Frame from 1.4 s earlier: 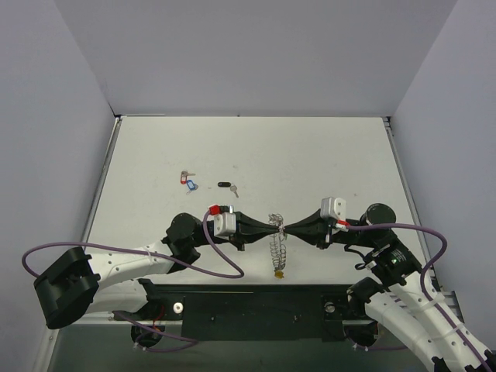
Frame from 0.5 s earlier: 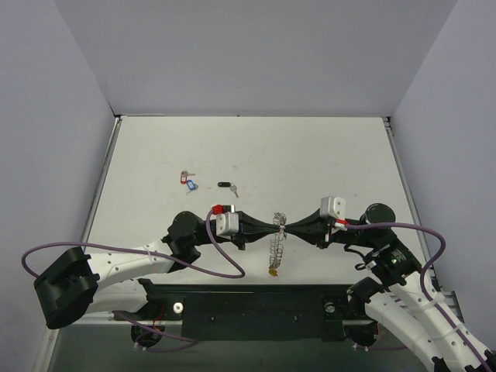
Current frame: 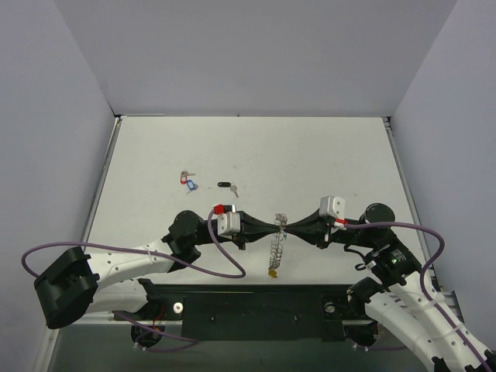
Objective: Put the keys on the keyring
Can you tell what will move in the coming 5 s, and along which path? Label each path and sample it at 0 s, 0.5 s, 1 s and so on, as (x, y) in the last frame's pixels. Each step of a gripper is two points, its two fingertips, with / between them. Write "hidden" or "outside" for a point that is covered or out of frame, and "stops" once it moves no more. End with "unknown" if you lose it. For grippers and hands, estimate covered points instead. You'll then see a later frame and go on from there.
large metal keyring with wire loops and yellow tab: (277, 243) (278, 245) (279, 246) (280, 247) (279, 247) (278, 246) (278, 244) (279, 240) (286, 245) (289, 256) (287, 240)
key with green tag: hidden hidden hidden (289, 239) (287, 239) hidden (285, 231) (286, 234) (293, 240) (297, 246) (294, 238)
robot's left gripper: (280, 229)/(280, 229) (281, 229)/(281, 229) (282, 231)/(282, 231) (282, 233)/(282, 233) (282, 232)/(282, 232) (280, 230)/(280, 230) (280, 228)/(280, 228) (280, 220)/(280, 220) (284, 225)/(284, 225) (293, 238)/(293, 238) (290, 229)/(290, 229)
robot's right gripper: (283, 228)/(284, 226) (283, 228)/(284, 225) (283, 229)/(284, 226) (283, 230)/(284, 227) (285, 231)/(285, 229) (286, 232)/(287, 230) (287, 232)/(287, 229) (288, 232)/(290, 225) (299, 221)/(308, 198) (303, 231)/(308, 216) (301, 233)/(305, 223)

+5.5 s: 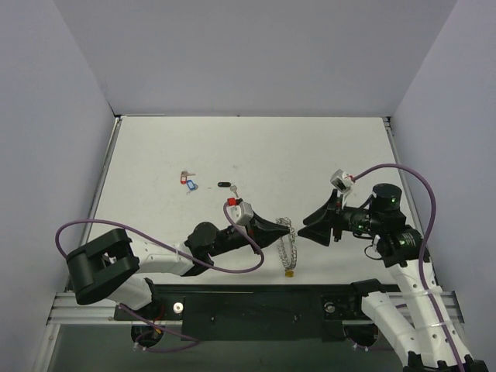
large metal keyring with wire loops and yellow tab: (287, 245) (287, 243) (287, 243) (287, 248) (286, 246) (287, 243) (287, 242) (288, 243) (290, 245) (292, 246) (316, 248)
robot's left gripper: (289, 229)/(289, 229) (290, 231)/(290, 231) (290, 230)/(290, 230) (290, 231)/(290, 231) (289, 228)/(289, 228) (290, 229)/(290, 229) (290, 228)/(290, 228) (290, 227)/(290, 227) (290, 227)/(290, 227) (285, 218)/(288, 226) (279, 202)/(287, 218)
robot's right gripper: (298, 231)/(303, 221) (295, 234)/(298, 223) (294, 234)/(295, 228) (293, 231)/(294, 225) (292, 230)/(294, 225) (291, 231)/(293, 226) (292, 232)/(293, 228) (291, 228)/(292, 226) (291, 229)/(292, 227) (298, 233)/(299, 232) (324, 235)/(325, 233)

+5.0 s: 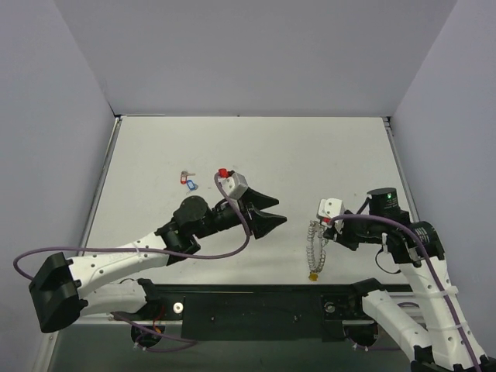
large metal keyring with wire loops and yellow tab: (316, 248) (325, 255) (327, 255) (325, 256) (323, 256) (324, 255) (324, 254) (318, 252) (308, 248) (297, 245) (290, 239)
key with green tag: hidden hidden hidden hidden hidden hidden hidden hidden hidden (306, 238) (298, 231)
robot's left gripper: (278, 202)/(287, 218) (312, 228)/(314, 241) (323, 235)/(324, 245) (327, 235)/(329, 243) (328, 238)/(329, 243) (329, 236)/(330, 241) (330, 239)/(330, 239) (327, 239)/(327, 239) (314, 235)/(314, 235) (297, 229)/(297, 229) (287, 223)/(287, 223)
robot's right gripper: (324, 235)/(324, 233) (334, 239)/(334, 236) (333, 241)/(333, 239) (331, 242)/(331, 239) (331, 242)/(331, 239) (331, 241)/(331, 238) (331, 239)/(331, 237) (329, 241)/(329, 238) (322, 243)/(325, 231) (311, 250)/(312, 232) (296, 231)/(299, 216)

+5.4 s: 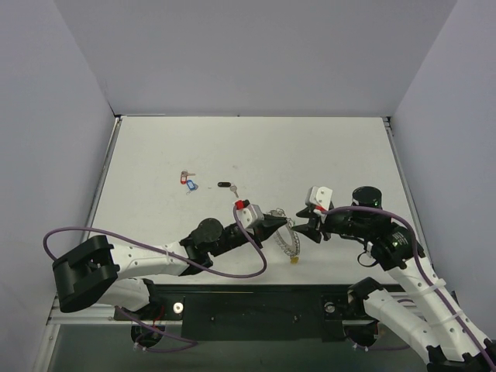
large metal keyring with wire loops and yellow tab: (284, 234) (284, 232) (284, 230) (284, 231) (283, 230) (282, 233) (282, 237) (282, 240) (281, 242) (287, 243) (298, 246)
key with green tag: (291, 226) (291, 224) (291, 222) (289, 222) (288, 222) (286, 225) (286, 231) (288, 235) (288, 235) (293, 237) (305, 239)
robot's left gripper: (287, 219)/(287, 219) (287, 217)/(287, 217) (285, 214)/(285, 214) (285, 214)/(285, 214) (285, 214)/(285, 214) (282, 215)/(282, 215) (284, 225)/(284, 225) (284, 227)/(284, 227) (284, 227)/(284, 227) (281, 220)/(284, 229) (277, 211)/(284, 230)
robot's right gripper: (293, 226)/(296, 215) (292, 219)/(294, 215) (292, 218)/(293, 215) (291, 221)/(291, 218) (290, 222)/(290, 219) (293, 220)/(295, 213) (288, 226)/(289, 219) (286, 228)/(287, 224) (286, 228)/(286, 225) (290, 229)/(290, 227) (304, 232)/(304, 229)

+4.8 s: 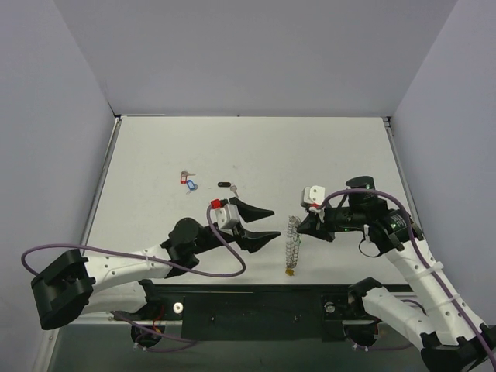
large metal keyring with wire loops and yellow tab: (293, 243) (301, 250) (302, 254) (299, 256) (296, 257) (297, 256) (293, 254) (288, 252) stops
key with green tag: (299, 238) (308, 243) (309, 247) (307, 248) (306, 247) (305, 246) (300, 245) (294, 244) stops
robot's left gripper: (273, 212)/(280, 231) (285, 210)/(290, 227) (299, 222)/(298, 231) (302, 231)/(302, 239) (303, 236)/(303, 240) (303, 240)/(303, 240) (296, 240)/(296, 240) (290, 239)/(290, 239) stops
robot's right gripper: (297, 230)/(298, 227) (308, 236)/(309, 234) (307, 240)/(307, 237) (305, 240)/(306, 238) (304, 239)/(305, 237) (304, 239)/(305, 237) (305, 242)/(306, 233) (306, 257)/(303, 244) (304, 250)/(302, 238) (298, 240)/(297, 233) (295, 239)/(294, 236)

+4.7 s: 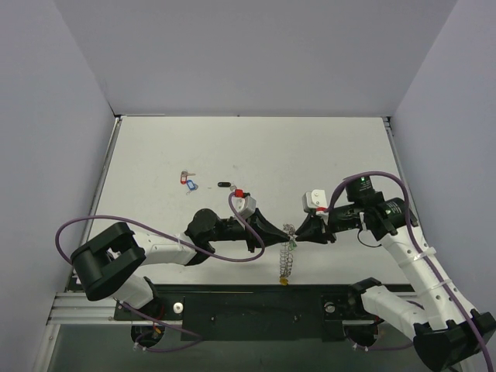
large metal keyring with wire loops and yellow tab: (287, 253) (285, 251) (283, 249) (283, 248) (284, 250) (286, 248) (285, 249) (285, 248) (292, 247) (301, 248) (309, 251)
key with green tag: (293, 243) (292, 243) (291, 243) (291, 243) (291, 241) (291, 241) (291, 242) (291, 241) (298, 240) (308, 242) (317, 245)
robot's left gripper: (289, 238)/(289, 238) (289, 236)/(289, 236) (289, 234)/(289, 234) (289, 233)/(289, 233) (289, 235)/(289, 235) (289, 234)/(289, 234) (288, 234)/(288, 234) (288, 234)/(288, 234) (284, 224)/(287, 238) (280, 215)/(283, 231) (302, 227)/(302, 237)
robot's right gripper: (295, 239)/(295, 234) (294, 239)/(294, 237) (294, 240)/(294, 237) (294, 241)/(294, 234) (292, 236)/(292, 228) (290, 234)/(290, 230) (291, 236)/(291, 232) (290, 235)/(290, 232) (294, 234)/(295, 232) (311, 238)/(311, 236) (316, 238)/(316, 236)

